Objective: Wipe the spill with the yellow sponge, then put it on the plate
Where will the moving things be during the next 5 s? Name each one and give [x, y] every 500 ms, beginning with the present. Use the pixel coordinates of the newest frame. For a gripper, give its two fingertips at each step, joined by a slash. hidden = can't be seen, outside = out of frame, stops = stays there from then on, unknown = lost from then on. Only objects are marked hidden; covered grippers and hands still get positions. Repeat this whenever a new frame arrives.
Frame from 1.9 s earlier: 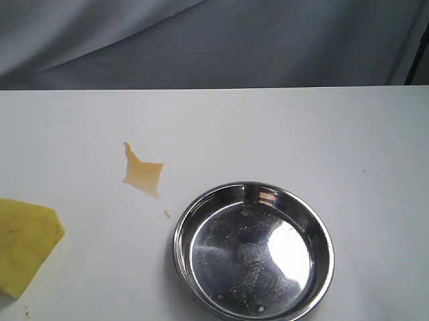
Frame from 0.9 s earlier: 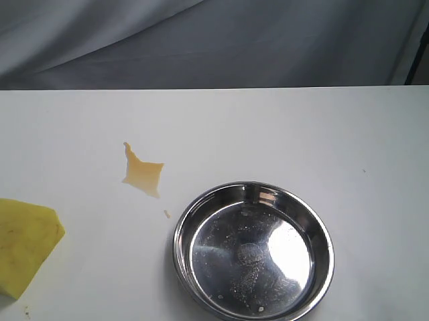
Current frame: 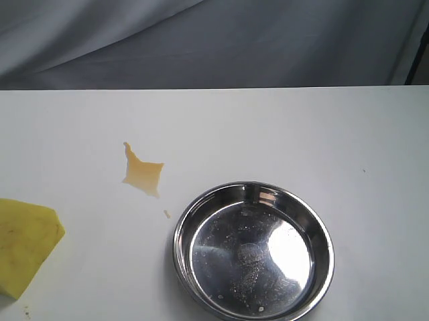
yellow sponge: [21, 246] [21, 246] [21, 246] [21, 246] [21, 246] [21, 246] [20, 248] [14, 250] [31, 205] [90, 150] [129, 140]
robot's right gripper: outside outside [328, 128]/[328, 128] [173, 162]/[173, 162] [83, 207]/[97, 191] [32, 199]/[66, 177] [26, 216]/[59, 197] [19, 231]/[39, 218] [41, 196]/[43, 196] [103, 129]/[105, 129] [152, 111]/[153, 111]

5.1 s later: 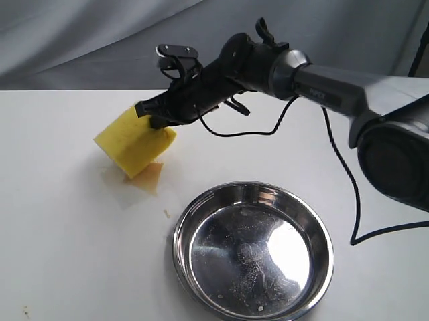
yellow sponge: [135, 140] [136, 165] [141, 175] [146, 185] [149, 192] [151, 194] [150, 198] [147, 201] [148, 200] [152, 200] [153, 199]
robot's right gripper: [154, 123]/[155, 123] [162, 162]/[163, 162] [163, 174]/[164, 174] [166, 185]/[166, 184] [181, 190]/[181, 189] [183, 183]/[184, 183] [176, 184]/[191, 175] [168, 175]/[194, 160] [147, 152]/[171, 132] [118, 217]/[133, 183] [121, 211]/[141, 179]

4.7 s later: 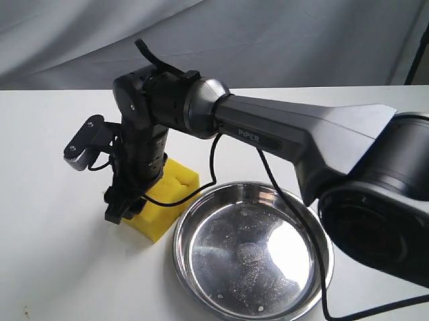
yellow sponge: [153, 199] [153, 199] [153, 199] [156, 198] [150, 172] [151, 175] [153, 187] [121, 215] [196, 172] [172, 192] [118, 193]
robot's right gripper: [126, 215]/[143, 182] [119, 185]/[143, 150] [147, 192]/[171, 160] [154, 182]/[162, 172] [154, 163]/[155, 162] [150, 137]/[150, 136] [149, 176]/[149, 175] [121, 201]/[122, 201] [199, 161]/[200, 160] [166, 191]/[167, 190] [111, 192]/[111, 191]

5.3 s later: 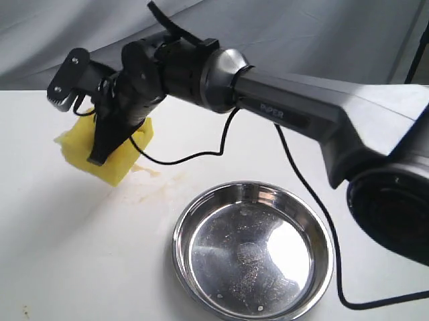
yellow sponge: [105, 146] [143, 154] [130, 182] [117, 203] [105, 214] [193, 162] [193, 167] [126, 215] [110, 189] [127, 120] [127, 172]
robot's right gripper: [108, 135]/[108, 134] [145, 140]/[145, 140] [141, 177]/[142, 177] [97, 227]/[97, 226] [109, 212]/[109, 211] [195, 162]/[195, 161] [189, 170]/[190, 169] [118, 223]/[118, 223] [94, 192]/[94, 191] [135, 108]/[136, 108] [128, 172]/[128, 171]

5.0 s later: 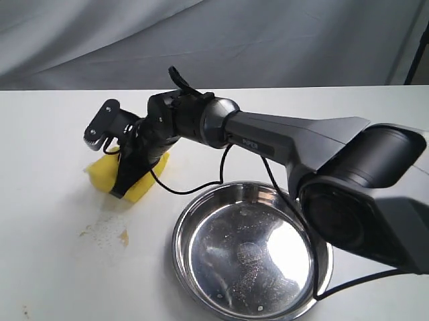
yellow sponge: [127, 172] [123, 218] [79, 245] [130, 193] [140, 136] [123, 144] [95, 197] [66, 250] [117, 208] [140, 189] [142, 188]
robot's right gripper: [128, 172]/[128, 171] [121, 217]/[121, 216] [76, 239]/[76, 238] [130, 179]/[131, 178] [147, 127]/[148, 126] [161, 117]/[162, 117] [128, 192]/[129, 191] [53, 258]/[54, 257] [118, 190]/[118, 190] [140, 164]/[145, 160] [148, 147]/[174, 131]

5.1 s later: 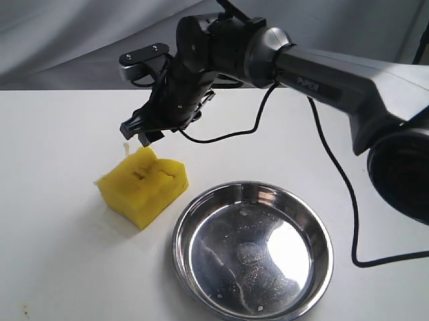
yellow sponge: [142, 188] [142, 188] [144, 173] [147, 149] [133, 168] [120, 191] [116, 199] [114, 202] [99, 229] [81, 253] [76, 251]
robot's right gripper: [143, 142]/[171, 129] [134, 154]/[159, 141] [144, 155]/[152, 151] [141, 107]/[142, 106] [136, 118]/[137, 117] [113, 147]/[115, 144] [87, 190]/[111, 164] [52, 220]/[80, 192] [23, 261]/[58, 233] outside/[29, 249] [84, 244]/[115, 211]

